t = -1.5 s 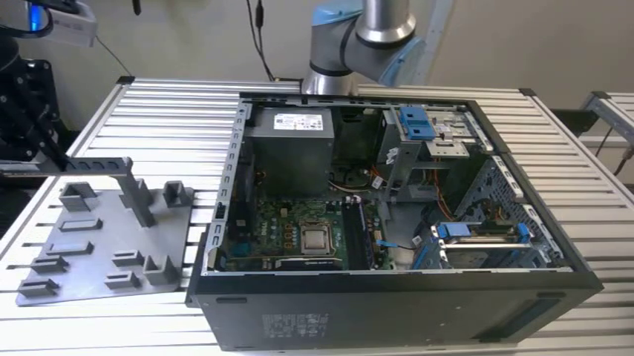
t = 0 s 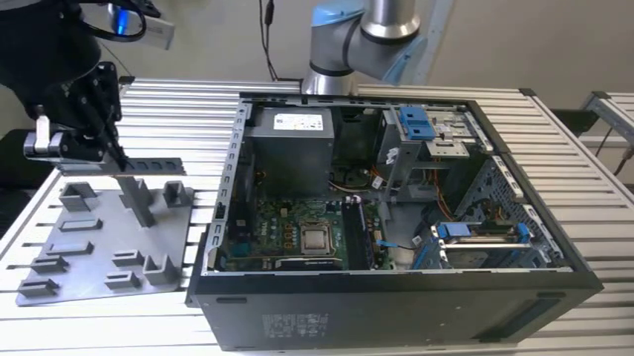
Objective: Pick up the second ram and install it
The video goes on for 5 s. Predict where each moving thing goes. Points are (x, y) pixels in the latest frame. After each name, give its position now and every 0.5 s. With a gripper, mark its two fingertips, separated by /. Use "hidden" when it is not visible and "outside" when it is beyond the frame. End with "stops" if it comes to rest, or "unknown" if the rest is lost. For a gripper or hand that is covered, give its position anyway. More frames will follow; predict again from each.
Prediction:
black RAM stick: (120, 167) (140, 167) (160, 167) (181, 167) (202, 167) (222, 167) (243, 167) (263, 167) (283, 167) (303, 166) (322, 166)
gripper: (117, 169)/(116, 172) (137, 169)/(137, 172) (159, 169)/(158, 172) (179, 168)/(179, 171) (200, 168)/(200, 171) (221, 168)/(220, 171) (241, 167)/(241, 170) (261, 167)/(261, 170) (281, 166)/(281, 169) (301, 166)/(301, 169) (321, 166)/(321, 168)

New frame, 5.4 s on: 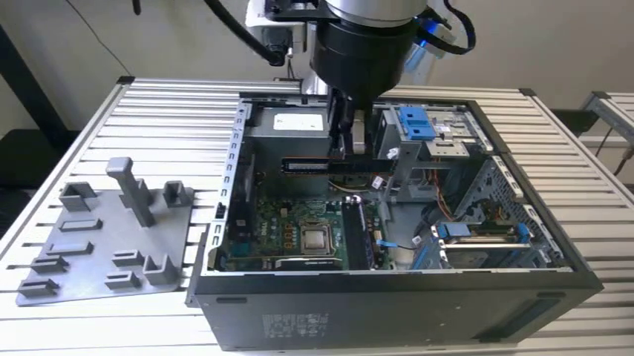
black RAM stick: (339, 166) (358, 166) (374, 166) (388, 166) (393, 166) (394, 165) (394, 162) (391, 157) (390, 153) (389, 149) (387, 145)
gripper: (337, 165)/(337, 168) (356, 165)/(356, 168) (374, 165)/(375, 168) (387, 165)/(388, 167) (392, 165)/(393, 167) (392, 164)/(393, 167) (391, 160)/(391, 163) (388, 155)/(389, 157) (386, 149)/(387, 152) (385, 144)/(385, 147) (383, 143)/(383, 145)

